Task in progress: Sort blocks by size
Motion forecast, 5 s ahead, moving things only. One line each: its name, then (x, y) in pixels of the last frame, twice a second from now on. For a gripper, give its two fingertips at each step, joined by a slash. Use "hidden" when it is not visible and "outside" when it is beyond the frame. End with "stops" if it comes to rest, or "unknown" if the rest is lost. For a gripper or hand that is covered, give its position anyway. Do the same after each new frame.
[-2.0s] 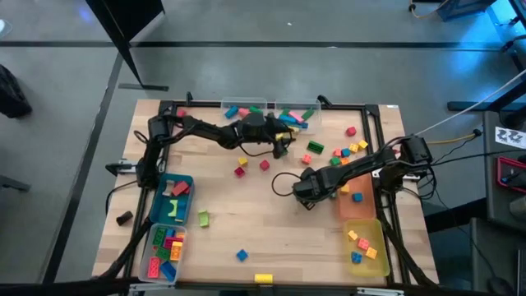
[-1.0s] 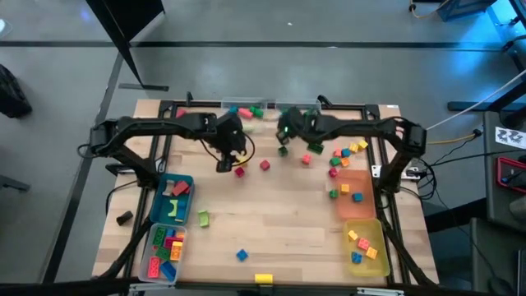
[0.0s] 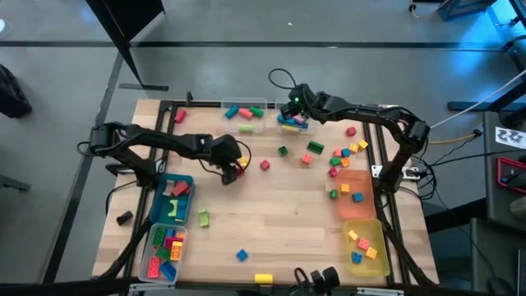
dark red toy brick: (239, 172) (239, 172) (241, 172) (244, 173) (248, 175) (253, 179) (253, 179) (254, 179) hidden hidden hidden
robot's left gripper: (238, 163)/(240, 170) (236, 163)/(239, 171) (239, 166)/(241, 173) (241, 170)/(241, 170) (248, 173)/(248, 173) (251, 184)/(251, 185) (252, 181)/(252, 182) (257, 177)/(256, 187) (259, 175)/(257, 185) (260, 177)/(260, 180) (266, 183)/(265, 186)
robot's right gripper: (292, 104)/(301, 100) (290, 106)/(298, 103) (279, 120)/(287, 116) (265, 161)/(270, 153) (264, 180)/(267, 170) (264, 186)/(264, 176) (263, 190)/(263, 180) (264, 190)/(263, 180) (264, 190)/(264, 180) (264, 191)/(264, 181) (266, 196)/(265, 186)

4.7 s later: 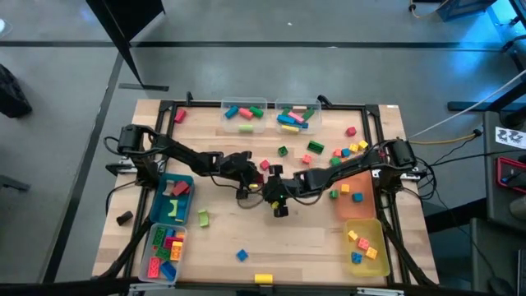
robot's left gripper: (262, 177)/(262, 180) (267, 188)/(266, 192) (270, 193)/(268, 197) (269, 196)/(267, 200) (272, 196)/(270, 200) (271, 200)/(269, 205) (273, 196)/(269, 205) (273, 195)/(269, 204) (273, 195)/(269, 204) (274, 192)/(270, 202) (268, 156)/(271, 166)
robot's right gripper: (265, 197)/(264, 187) (268, 201)/(266, 192) (269, 203)/(268, 194) (269, 202)/(268, 193) (269, 201)/(268, 193) (267, 203)/(266, 198) (284, 212)/(284, 206) (329, 239)/(330, 233) (358, 250)/(361, 244) (361, 252)/(366, 242) (355, 250)/(361, 239)

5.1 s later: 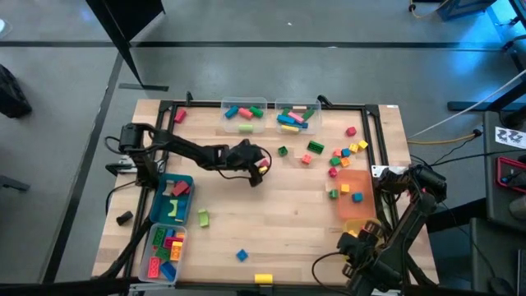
red cube: (265, 165) (265, 165) (265, 165) (271, 170) (281, 181) (287, 192) (290, 197) stops
robot's left gripper: (266, 158)/(269, 167) (266, 161)/(269, 170) (267, 162)/(269, 169) (272, 166)/(273, 172) (287, 180)/(286, 187) (291, 187)/(290, 194) (294, 193)/(293, 201) stops
robot's right gripper: (353, 249)/(359, 238) (350, 252)/(355, 240) (340, 251)/(346, 239) (321, 243)/(328, 233) (310, 214)/(317, 204) (316, 192)/(321, 184) (301, 199)/(305, 194) (294, 200)/(297, 196) (289, 194)/(293, 191) (288, 198)/(291, 195) (289, 198)/(292, 195)

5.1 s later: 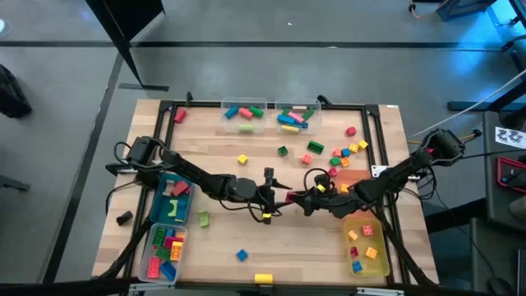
red cube: (291, 197) (309, 186) hidden hidden hidden hidden hidden hidden hidden hidden (350, 201)
robot's left gripper: (293, 188)/(293, 200) (289, 183)/(289, 195) (279, 166)/(281, 177) (271, 154)/(276, 164) (255, 143)/(260, 152) (230, 139)/(235, 149) (231, 155)/(238, 163) (238, 153)/(245, 161) (241, 156)/(247, 164) (243, 156)/(248, 163) (252, 159)/(255, 163)
robot's right gripper: (289, 197)/(292, 195) (305, 186)/(308, 184) (332, 192)/(336, 188) (348, 198)/(352, 193) (347, 199)/(354, 192) (347, 199)/(354, 192) (346, 197)/(353, 191) (345, 196)/(352, 190) (345, 196)/(351, 190) (340, 199)/(346, 193) (321, 195)/(325, 191)

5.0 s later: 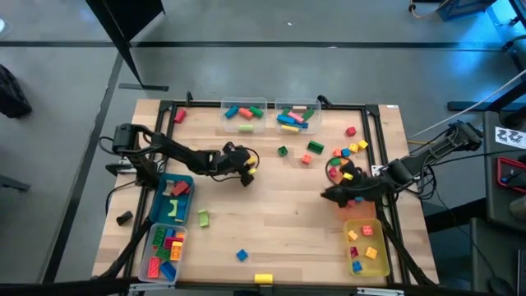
yellow cube: (251, 160) (276, 173) (276, 179) (277, 184) (277, 189) (276, 190) (278, 189) (284, 185) hidden hidden hidden
robot's left gripper: (252, 159)/(255, 163) (280, 170)/(281, 177) (282, 181)/(282, 188) (282, 184)/(282, 191) (282, 185)/(282, 192) (281, 186)/(281, 193) (281, 185)/(281, 194) (277, 186)/(276, 199) (242, 174)/(240, 187) (227, 171)/(227, 183) (227, 172)/(226, 184)
robot's right gripper: (321, 195)/(325, 191) (314, 185)/(318, 183) (295, 189)/(299, 188) (282, 185)/(286, 184) (279, 185)/(282, 184) (273, 191)/(277, 190) (275, 193)/(278, 192) (281, 188)/(285, 187) (319, 181)/(324, 179) (347, 190)/(353, 187) (348, 193)/(356, 189)

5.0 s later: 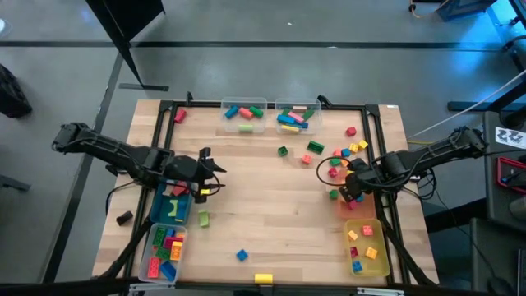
robot's left gripper: (227, 172)/(226, 184) (218, 156)/(219, 169) (207, 151)/(208, 164) (206, 151)/(207, 164) (205, 152)/(206, 165) stops
robot's right gripper: (348, 193)/(356, 189) (330, 193)/(338, 189) (301, 173)/(307, 163) (304, 161)/(311, 152) (305, 162)/(311, 153) (304, 162)/(308, 157) (307, 181)/(311, 175) (324, 221)/(328, 214) (354, 244)/(359, 237) (364, 241)/(370, 235) (364, 245)/(375, 235)

